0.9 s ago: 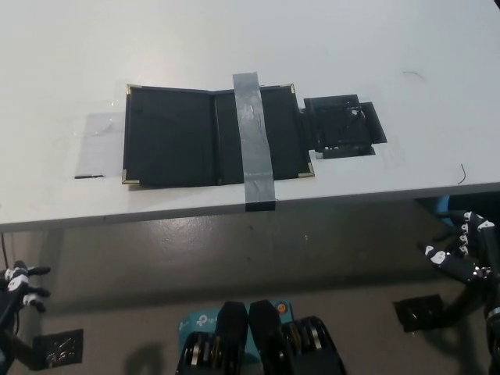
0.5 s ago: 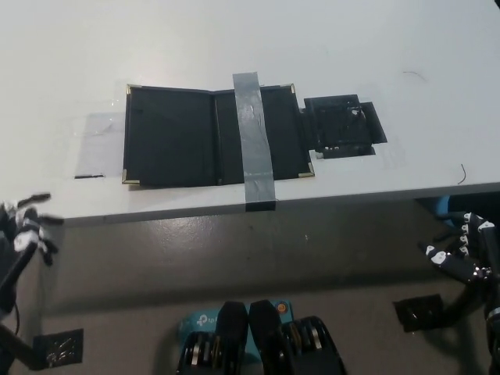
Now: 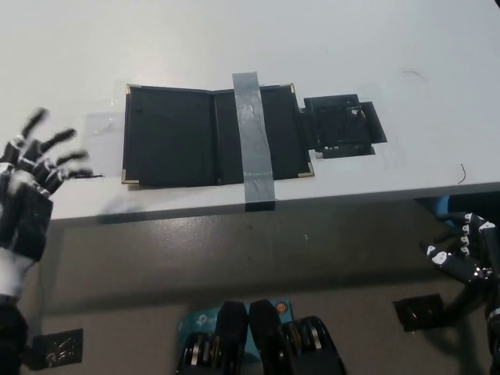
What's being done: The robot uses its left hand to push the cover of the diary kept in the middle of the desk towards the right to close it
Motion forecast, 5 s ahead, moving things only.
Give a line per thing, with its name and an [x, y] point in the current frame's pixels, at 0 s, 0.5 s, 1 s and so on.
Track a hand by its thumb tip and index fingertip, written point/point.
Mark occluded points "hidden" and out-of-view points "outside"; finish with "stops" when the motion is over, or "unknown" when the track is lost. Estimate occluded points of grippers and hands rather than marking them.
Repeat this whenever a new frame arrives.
black diary with gold corners: [217, 136] [217, 136] [217, 136] [217, 136] [219, 136] [220, 136] [220, 135] [221, 134] [235, 132] [248, 129] [262, 130]
left robot hand: [0, 160]/[44, 111] [0, 150]/[23, 130] [14, 131]/[58, 123] [28, 127]/[81, 129] [13, 133]/[60, 135] [11, 137]/[61, 138] [51, 139]/[102, 137] [56, 149]/[110, 141] [73, 146]/[126, 132] [209, 122]/[244, 113] [240, 121]/[265, 124]
right robot hand: [420, 245]/[436, 216] [422, 245]/[437, 217] [422, 242]/[437, 214] [421, 241]/[436, 212] [421, 241]/[436, 211] [420, 240]/[435, 211] [419, 240]/[434, 210] [417, 239]/[434, 208] [416, 237]/[433, 206] [416, 237]/[430, 207] [412, 238]/[426, 206]

